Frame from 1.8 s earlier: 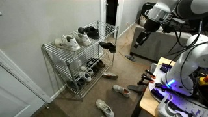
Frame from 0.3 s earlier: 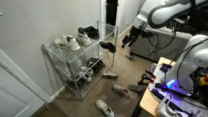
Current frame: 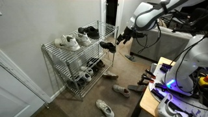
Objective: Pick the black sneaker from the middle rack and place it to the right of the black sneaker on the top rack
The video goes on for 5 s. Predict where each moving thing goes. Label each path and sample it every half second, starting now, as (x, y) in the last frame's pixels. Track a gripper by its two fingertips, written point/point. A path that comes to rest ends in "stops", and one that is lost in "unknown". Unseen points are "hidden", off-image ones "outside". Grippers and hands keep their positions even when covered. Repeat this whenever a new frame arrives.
gripper: (124, 44)/(117, 45) (119, 42)/(114, 44) (120, 41)/(114, 43) (117, 40)/(112, 42) (117, 40)/(112, 42) (119, 42)/(114, 44) (116, 41)/(111, 43) (116, 43)/(111, 45) (113, 46)/(108, 48) (112, 47)/(107, 49) (112, 48)/(108, 49)

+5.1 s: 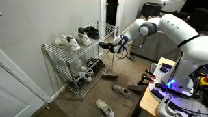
black sneaker: (108, 47) (109, 46) (110, 45) (112, 44) (116, 44) (120, 43) (123, 40) (125, 35) (124, 32) (114, 30) (107, 26)
gripper: (112, 48)/(108, 49) (110, 49)/(109, 49) (110, 48)/(110, 49) (113, 46)/(112, 46) (117, 44)/(116, 45) (123, 44)/(123, 44) (125, 43)/(125, 43) (129, 36)/(129, 37) (127, 33)/(127, 34) (116, 32)/(116, 33) (110, 29)/(109, 29)

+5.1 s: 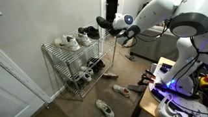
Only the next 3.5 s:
black sneaker: (107, 26) (104, 25) (102, 24) (99, 26) (98, 29) stops
gripper: (109, 28)/(109, 29) (105, 28)/(104, 28) (103, 23)/(102, 24) (101, 27)/(101, 27) (100, 27)/(98, 29) (101, 23)/(96, 26) (104, 18)/(98, 22) (105, 18)/(99, 22)

